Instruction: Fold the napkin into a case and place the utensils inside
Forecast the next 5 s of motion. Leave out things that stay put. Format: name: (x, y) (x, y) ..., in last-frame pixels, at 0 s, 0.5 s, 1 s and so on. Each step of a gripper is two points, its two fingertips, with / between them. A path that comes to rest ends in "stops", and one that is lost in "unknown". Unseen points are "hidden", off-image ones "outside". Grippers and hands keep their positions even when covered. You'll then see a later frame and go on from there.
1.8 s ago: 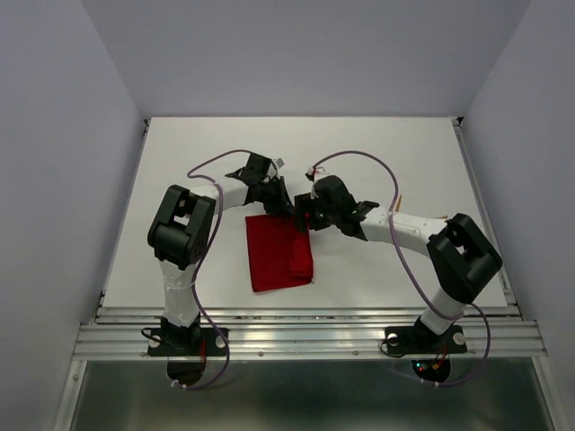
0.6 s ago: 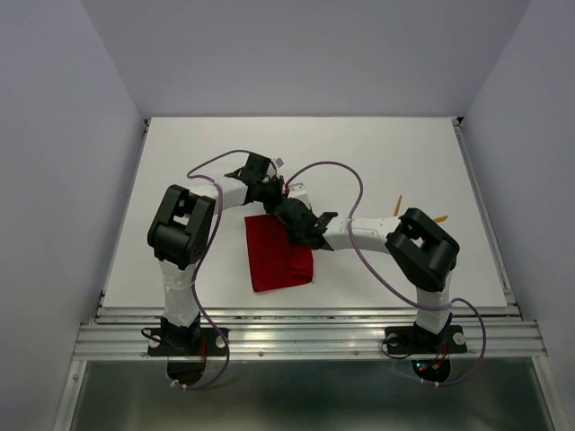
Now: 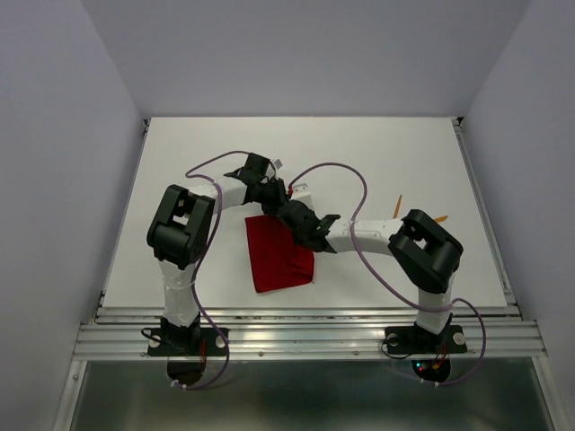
red cloth napkin: (279, 252) (279, 253) (279, 253) (276, 250) (272, 246) (269, 245) stops
robot's left gripper: (294, 216)/(295, 215) (281, 213)/(295, 207) (272, 215)/(272, 215) (271, 222)/(271, 222) (275, 211)/(275, 211) (275, 209)/(275, 209) (275, 209)/(275, 209) (265, 207)/(273, 203) (262, 208)/(271, 205) (264, 211)/(270, 208) (273, 212)/(277, 211)
robot's right gripper: (302, 230)/(302, 230) (300, 233)/(300, 233) (300, 233)/(300, 233) (298, 233)/(298, 233) (297, 232)/(297, 232) (291, 231)/(291, 231) (289, 231)/(289, 231) (287, 232)/(288, 232) (280, 236)/(291, 232) (282, 235)/(283, 235) (281, 236)/(282, 236)

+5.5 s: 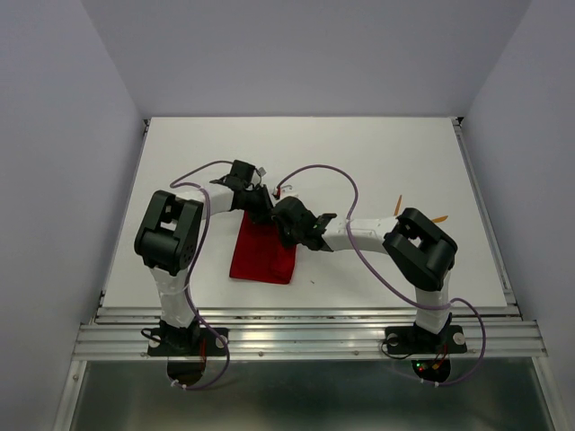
robot's left gripper: (281, 222)/(281, 222) (281, 223)/(281, 223) (281, 222)/(281, 222) (281, 221)/(281, 221) (281, 221)/(281, 221) (281, 221)/(281, 221) (281, 221)/(281, 221) (281, 221)/(281, 221) (279, 220)/(282, 219) (270, 213)/(285, 207) (275, 209)/(282, 206)
robot's right gripper: (281, 236)/(282, 236) (275, 228)/(289, 223) (304, 204)/(304, 204) (299, 215)/(299, 215) (306, 217)/(306, 217) (303, 220)/(303, 220) (298, 214)/(298, 214) (291, 213)/(292, 213) stops

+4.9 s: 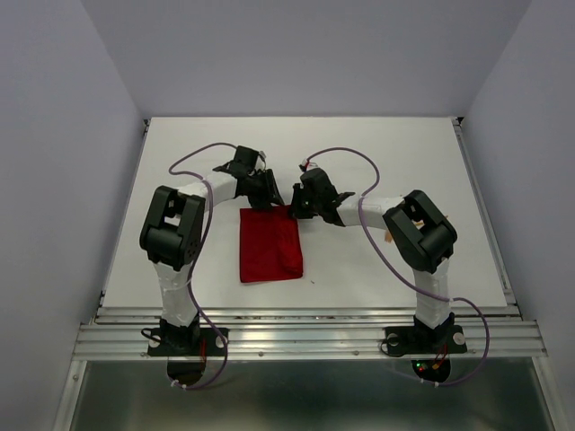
robot's right gripper: (289, 212)/(289, 212) (289, 212)/(289, 212) (288, 212)/(289, 212) (288, 212)/(288, 212) (288, 212)/(288, 212) (283, 212)/(290, 212) (286, 225)/(290, 225) (294, 244)/(303, 243) (294, 253)/(299, 254) (297, 252)/(297, 252) (292, 247)/(300, 247)

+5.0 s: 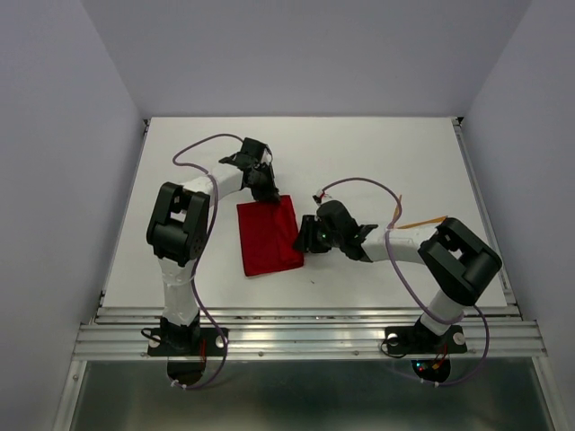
robot's left gripper: (279, 200)/(279, 200) (278, 202)/(278, 202) (277, 202)/(277, 202) (277, 202)/(277, 202) (277, 201)/(277, 201) (277, 200)/(277, 200) (277, 200)/(277, 200) (271, 200)/(280, 197) (260, 191)/(272, 188) (286, 191)/(286, 191) (283, 199)/(283, 199)
robot's right gripper: (292, 247)/(300, 247) (296, 254)/(305, 254) (295, 254)/(303, 254) (297, 255)/(306, 255) (299, 254)/(308, 255) (304, 248)/(304, 248) (297, 252)/(297, 252) (292, 252)/(292, 252) stops

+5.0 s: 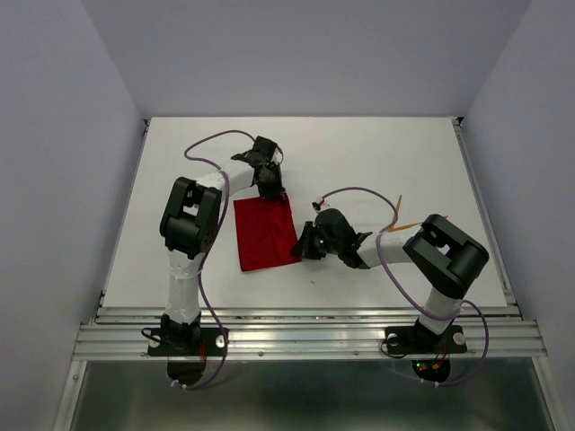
robot's right gripper: (291, 251)/(291, 251) (294, 246)/(294, 246) (293, 236)/(293, 236) (290, 228)/(290, 228) (286, 220)/(286, 220) (292, 228)/(292, 228) (292, 242)/(292, 242) (287, 246)/(287, 246) (287, 251)/(287, 251) (282, 255)/(282, 255) (279, 255)/(279, 255)

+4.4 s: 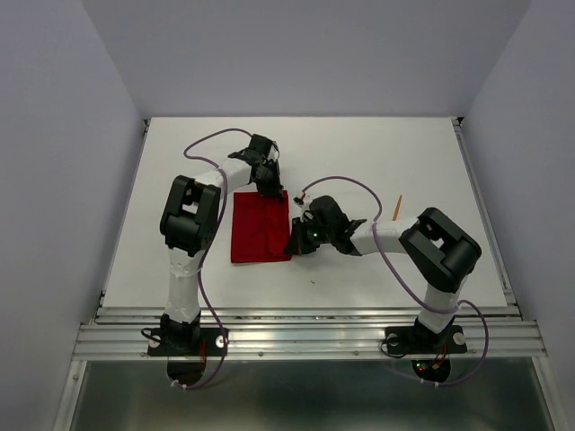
robot's left gripper: (283, 196)/(283, 196) (283, 196)/(283, 196) (274, 195)/(283, 193) (276, 189)/(276, 189) (277, 184)/(277, 184) (275, 198)/(275, 198) (271, 199)/(271, 199) (268, 201)/(268, 201) (266, 201)/(266, 201) (262, 198)/(262, 198) (259, 201)/(259, 201)

